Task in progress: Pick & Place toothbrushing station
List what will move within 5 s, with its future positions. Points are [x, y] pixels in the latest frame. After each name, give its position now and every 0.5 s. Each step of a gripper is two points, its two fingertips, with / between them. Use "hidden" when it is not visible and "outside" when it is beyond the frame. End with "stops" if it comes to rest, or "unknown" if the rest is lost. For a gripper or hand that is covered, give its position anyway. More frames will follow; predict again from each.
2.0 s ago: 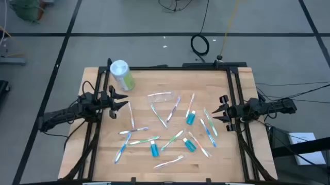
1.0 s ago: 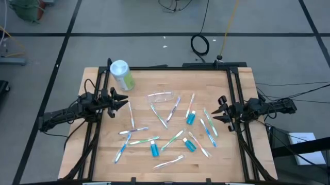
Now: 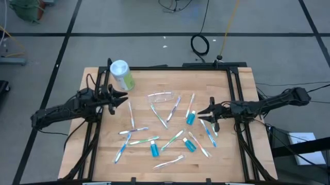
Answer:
purple and white toothbrush: [134, 131] [134, 131] [134, 131] [134, 131] [136, 131] [139, 132] [140, 132] [139, 133] [138, 131] [147, 108] [150, 90]
robot's left gripper: [129, 94]/[129, 98] [138, 100]/[139, 104] [143, 104]/[143, 109] [143, 121]/[143, 126] [141, 129]/[141, 134] [148, 132]/[148, 136] [146, 130]/[146, 134] [143, 130]/[142, 135] [144, 130]/[144, 130] [157, 101]/[157, 102] [152, 84]/[152, 84]
robot's right gripper: [197, 117]/[197, 114] [194, 119]/[194, 116] [194, 119]/[194, 116] [194, 117]/[194, 114] [193, 111]/[193, 108] [193, 104]/[193, 101] stops

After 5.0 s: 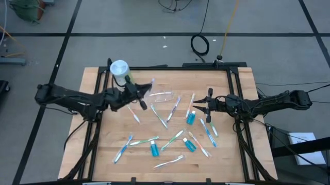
robot's left gripper: [152, 84]/[152, 84] [152, 84]/[152, 84] [153, 86]/[153, 86] [151, 85]/[152, 87] [147, 84]/[149, 87] [149, 98]/[150, 102] [150, 106]/[150, 110] stops

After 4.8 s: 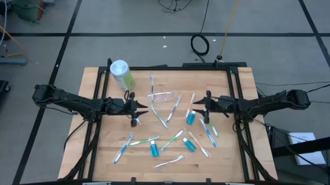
small blue mouthwash bottle: [191, 118] [191, 118] [191, 118] [191, 119] [190, 120] [183, 116] [170, 99] [164, 92] stops
robot's right gripper: [192, 109]/[193, 103] [193, 114]/[193, 108] [193, 116]/[192, 110] [195, 120]/[193, 114] [195, 121]/[193, 116] [188, 117]/[187, 113] [174, 97]/[173, 95] [168, 92]/[166, 91] [168, 93]/[165, 91] stops

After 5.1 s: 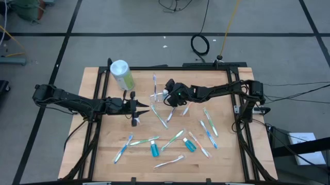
orange and white toothbrush: [190, 104] [190, 104] [190, 104] [191, 104] [193, 103] [195, 102] [195, 100] [185, 93] [175, 87] [173, 87] [174, 89]
robot's right gripper: [168, 93]/[165, 88] [177, 96]/[176, 91] [192, 97]/[195, 94] [194, 94]/[197, 92] [195, 94]/[198, 93] [193, 95]/[196, 94] [185, 85]/[185, 85] [182, 71]/[182, 70] [166, 73]/[166, 73] [167, 74]/[167, 74] [168, 74]/[169, 74]

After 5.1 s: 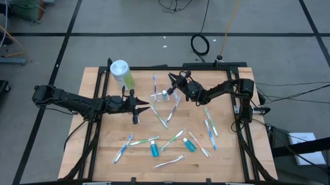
orange and white toothbrush: [174, 89] [178, 97] [185, 104] [185, 104] [185, 104] [186, 100] [184, 92] [176, 82] [168, 80] [167, 85] [167, 87]
robot's right gripper: [168, 74]/[169, 74] [168, 75]/[169, 74] [178, 84]/[180, 81] [184, 89]/[188, 87] [183, 93]/[187, 92] [184, 91]/[184, 91] [182, 72]/[182, 72] [173, 71]/[173, 71] [163, 72]/[163, 71] [164, 75]/[165, 74] [165, 78]/[166, 76]

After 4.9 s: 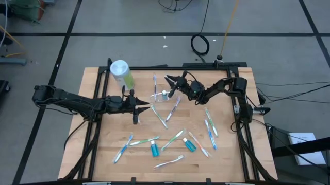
blue and white toothbrush: [123, 149] [123, 149] [123, 149] [123, 149] [123, 149] [123, 150] [122, 151] [121, 150] [121, 150] [123, 144] [137, 118]
robot's left gripper: [149, 103]/[150, 107] [149, 103]/[150, 107] [148, 106]/[149, 110] [146, 111]/[147, 114] [137, 134]/[139, 137] [129, 136]/[131, 138] [123, 139]/[126, 141] [118, 142]/[121, 144] [116, 139]/[120, 140] [122, 135]/[125, 136] [144, 113]/[144, 113]
robot's right gripper: [165, 77]/[166, 75] [164, 80]/[166, 76] [176, 83]/[178, 78] [185, 84]/[187, 79] [184, 81]/[186, 76] stops

